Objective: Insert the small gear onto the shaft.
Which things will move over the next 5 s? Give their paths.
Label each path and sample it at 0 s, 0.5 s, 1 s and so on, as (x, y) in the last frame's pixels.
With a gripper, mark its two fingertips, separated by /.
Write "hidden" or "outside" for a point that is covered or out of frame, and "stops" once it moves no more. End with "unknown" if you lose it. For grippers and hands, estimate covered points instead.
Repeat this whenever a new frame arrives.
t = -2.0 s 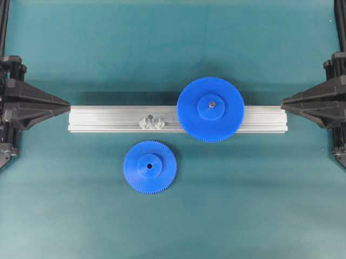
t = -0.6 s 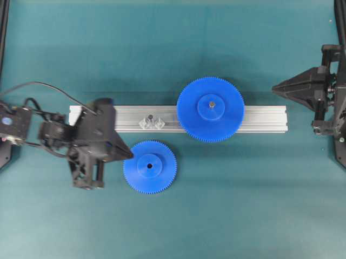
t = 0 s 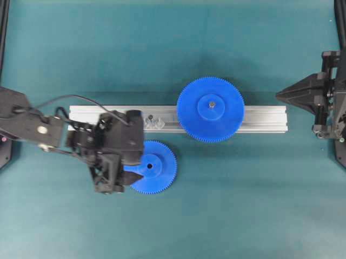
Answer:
small blue gear: (150, 167) (150, 167) (150, 167) (150, 167) (150, 167) (149, 165) (148, 146) (148, 129) (149, 118) (152, 117) (152, 118)
robot's left gripper: (151, 145)/(148, 182) (157, 150)/(155, 184) (158, 151)/(157, 185) (160, 152)/(159, 185) (158, 156)/(157, 182) (156, 153)/(155, 180) (155, 129)/(154, 160) (153, 99)/(153, 130) (157, 105)/(157, 134) (162, 105)/(162, 134) (152, 100)/(152, 128)
robot's right gripper: (280, 93)/(280, 91) (281, 93)/(282, 91) (286, 93)/(286, 91) (290, 94)/(290, 92) (290, 94)/(290, 93) (291, 96)/(291, 94) (293, 95)/(293, 93) stops

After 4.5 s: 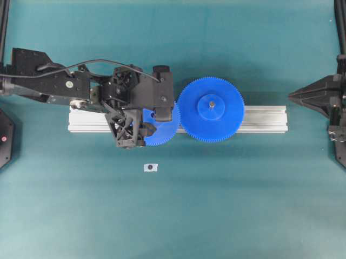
robot's left gripper: (162, 105)/(162, 134) (152, 100)/(152, 128) (160, 100)/(160, 128) (161, 97)/(162, 131) (164, 92)/(167, 127) (151, 104)/(149, 143) (119, 103)/(118, 142) (100, 101)/(98, 141) (94, 101)/(91, 140) (80, 92)/(77, 132) (66, 90)/(62, 131)
robot's right gripper: (293, 94)/(293, 93) (293, 95)/(293, 93) (293, 94)/(293, 93) (293, 94)/(293, 93) (293, 94)/(293, 92) (293, 94)/(293, 93) (294, 96)/(294, 95) (299, 98)/(299, 96) (302, 97)/(302, 95) (305, 96)/(306, 94) (303, 109)/(303, 107)

